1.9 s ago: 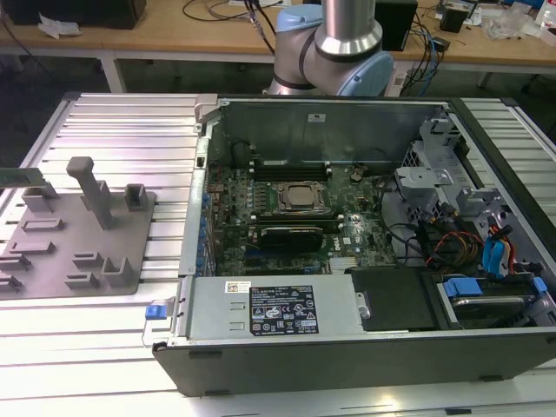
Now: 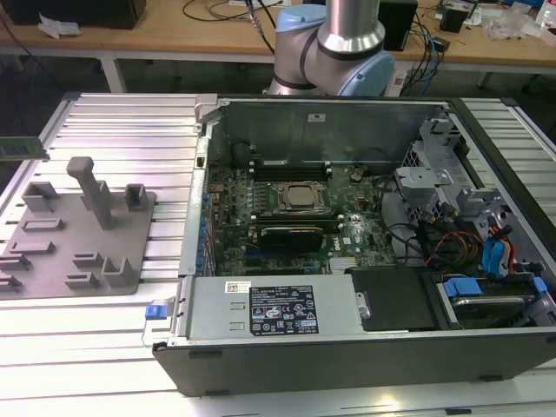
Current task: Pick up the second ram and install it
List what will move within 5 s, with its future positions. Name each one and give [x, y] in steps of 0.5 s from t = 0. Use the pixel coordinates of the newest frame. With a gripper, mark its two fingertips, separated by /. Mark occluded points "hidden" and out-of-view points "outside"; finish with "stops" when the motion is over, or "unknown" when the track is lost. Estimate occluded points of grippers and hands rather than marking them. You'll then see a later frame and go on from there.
green RAM stick: [21, 149] [29, 149] [37, 149] [45, 149] [53, 149] [72, 149] [87, 149] [104, 149] [119, 149] [144, 149] [172, 149]
gripper: outside outside [5, 162]/[5, 162] [23, 162]/[23, 162] [45, 162]/[45, 162] [65, 162]/[65, 162] [79, 161]/[79, 161] [93, 161]/[93, 161] [109, 161]/[109, 161] [130, 161]/[130, 161] [159, 162]/[159, 162]

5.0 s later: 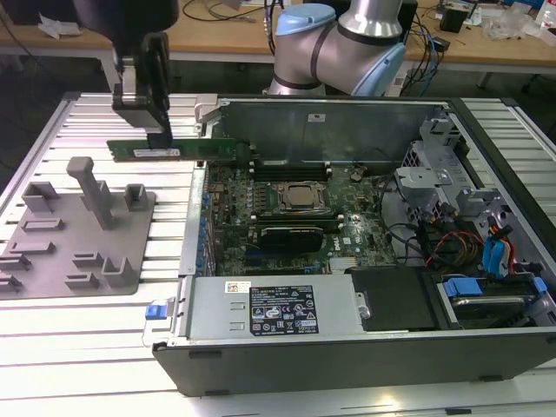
green RAM stick: [172, 149] [200, 150] [229, 151] [262, 151] [296, 151] [318, 153] [322, 156] [326, 160] [330, 164] [334, 168] [328, 169]
gripper: [159, 162]/[159, 162] [185, 162]/[185, 162] [213, 162]/[213, 162] [244, 162]/[244, 162] [274, 162]/[274, 162] [309, 162]/[309, 162] [331, 162]/[331, 162] [333, 164]/[333, 164] [327, 170]/[327, 170] [321, 176]/[321, 176] [317, 179]/[317, 179]

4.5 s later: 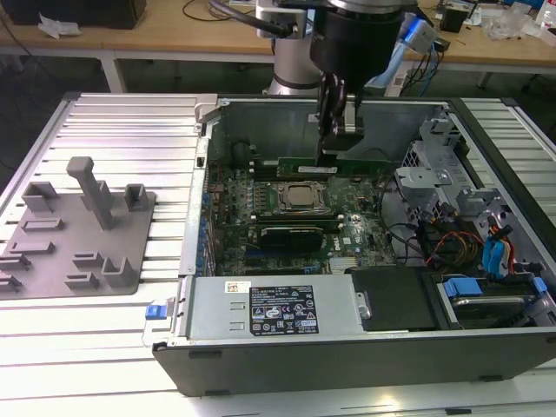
green RAM stick: [334, 168] [328, 169] [323, 171] [318, 173] [314, 174] [314, 174] [314, 174] [314, 174] [312, 176] [310, 179] [307, 183]
gripper: [321, 176]/[321, 176] [317, 179]/[317, 179] [311, 177]/[311, 177] [304, 181]/[304, 181] [303, 183]/[303, 183] [302, 183]/[302, 183] [302, 183]/[302, 183] [302, 182]/[302, 182] [300, 183]/[300, 183] [299, 188]/[299, 188] [296, 193]/[296, 193]

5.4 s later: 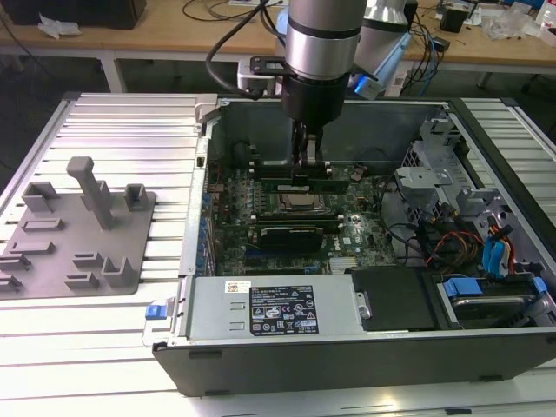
green RAM stick: [305, 186] [302, 187] [298, 188] [295, 189] [292, 193] [294, 198] [297, 202] [297, 204] stops
gripper: [295, 195]/[295, 195] [293, 195]/[293, 195] [289, 195]/[289, 195] [284, 197]/[284, 197] [280, 200]/[280, 200] [285, 205]/[285, 205] [287, 209]/[287, 209] [287, 211]/[287, 211] [287, 212]/[287, 212] [287, 215]/[287, 215] [289, 217]/[289, 217]

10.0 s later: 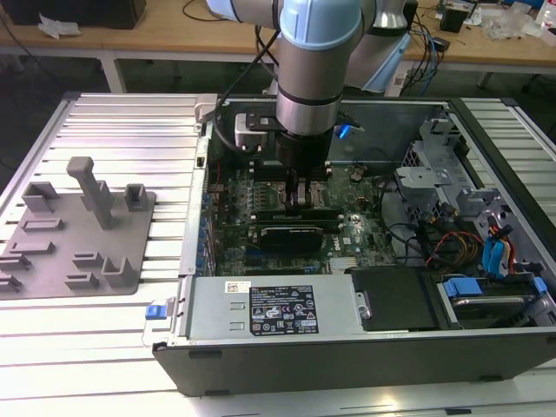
gripper: [288, 224]/[288, 224] [288, 222]/[288, 227] [290, 214]/[291, 220] [297, 213]/[298, 220] [297, 216]/[298, 217] [297, 216]/[297, 216] [298, 216]/[298, 216] [297, 216]/[297, 216] [301, 216]/[301, 216] [318, 216]/[318, 216] [330, 215]/[330, 215]

